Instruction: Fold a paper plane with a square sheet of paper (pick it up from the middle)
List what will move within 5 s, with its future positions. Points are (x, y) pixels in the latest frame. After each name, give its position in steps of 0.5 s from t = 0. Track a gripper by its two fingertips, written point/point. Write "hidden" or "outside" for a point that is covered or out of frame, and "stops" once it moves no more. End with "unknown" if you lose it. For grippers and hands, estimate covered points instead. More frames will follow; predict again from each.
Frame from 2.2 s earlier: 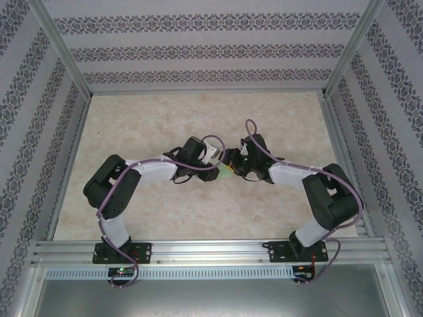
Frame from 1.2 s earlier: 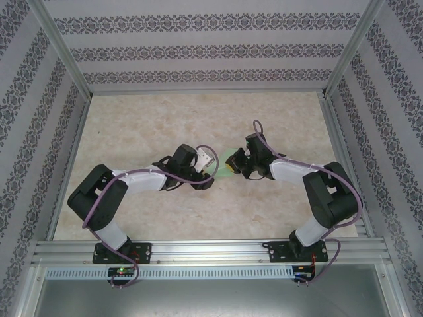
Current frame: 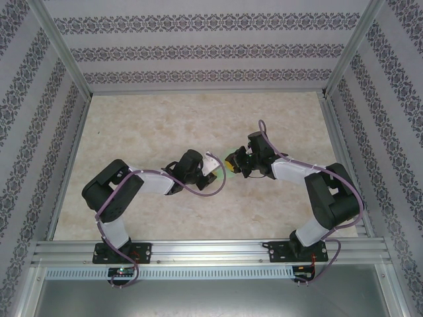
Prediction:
robot's left gripper: (212, 171)/(215, 175) (214, 170)/(216, 172) (216, 174)/(216, 175) (218, 179)/(218, 179) (219, 180)/(219, 180) (218, 180)/(221, 182) (216, 178)/(221, 180) (216, 180)/(219, 181) stops
robot's right gripper: (225, 163)/(225, 165) (225, 160)/(227, 163) (228, 156)/(233, 163) (226, 165)/(230, 170) (224, 170)/(228, 174) stops

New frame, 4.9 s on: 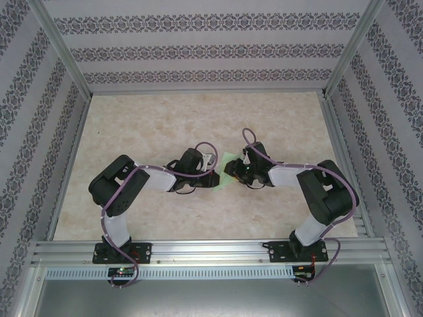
robot's left gripper: (219, 181)/(220, 181) (219, 181)/(222, 181) (217, 177)/(221, 177) (214, 176)/(218, 176) (218, 178)/(221, 178) (219, 178)/(221, 178) (218, 179)/(220, 179) (218, 176)/(220, 176) (219, 167)/(221, 167) (220, 172)/(220, 172) (219, 171)/(220, 171)

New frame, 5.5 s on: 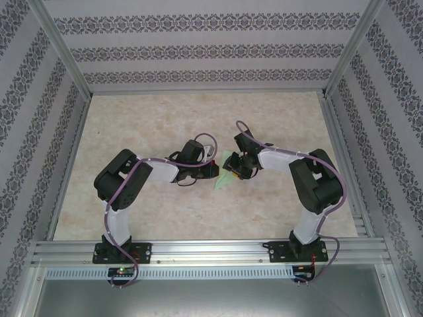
robot's right gripper: (226, 171)/(233, 176) (226, 172)/(233, 176) (226, 172)/(233, 177) (226, 172)/(233, 177) (226, 172)/(233, 177) (226, 170)/(232, 175) (228, 158)/(233, 161) (223, 166)/(225, 167) (226, 169)/(226, 170) stops

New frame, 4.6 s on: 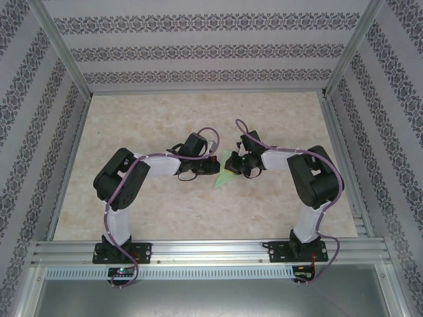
robot's left gripper: (219, 170)/(219, 170) (221, 173)/(222, 173) (220, 173)/(220, 173) (220, 173)/(220, 173) (219, 173)/(220, 173) (219, 173)/(220, 173) (219, 174)/(220, 174) (219, 174)/(220, 174) (220, 174)/(220, 174) (220, 173)/(220, 173) (222, 178)/(226, 178)
robot's right gripper: (225, 170)/(226, 170) (225, 169)/(225, 170) (225, 167)/(226, 168) (226, 168)/(226, 168) (240, 156)/(240, 156) (226, 158)/(227, 159) (233, 157)/(234, 158) (246, 146)/(246, 147) (228, 165)/(228, 165) stops

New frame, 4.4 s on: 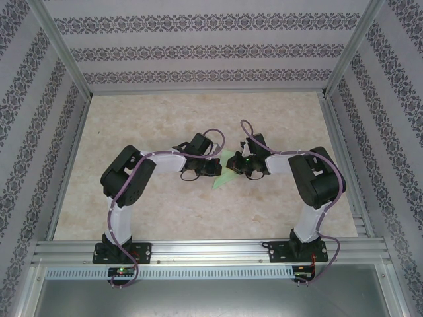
robot's left gripper: (220, 173)/(220, 173) (221, 177)/(225, 176) (219, 181)/(223, 180) (217, 181)/(221, 181) (219, 180)/(222, 179) (220, 178)/(223, 178) (218, 181)/(219, 181) (213, 185)/(214, 185) (218, 179)/(218, 178) (219, 184)/(220, 184) (216, 186)/(217, 186)

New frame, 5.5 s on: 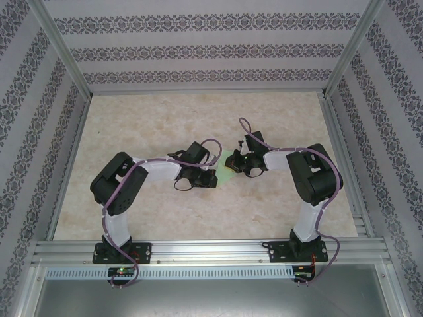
robot's right gripper: (225, 167)/(225, 167) (225, 167)/(225, 167) (225, 167)/(225, 167) (224, 167)/(224, 168) (224, 167)/(224, 168) (224, 167)/(225, 167) (216, 172)/(217, 173) (216, 177)/(216, 177) (216, 176)/(216, 177) (221, 169)/(222, 170) (227, 159)/(228, 159)

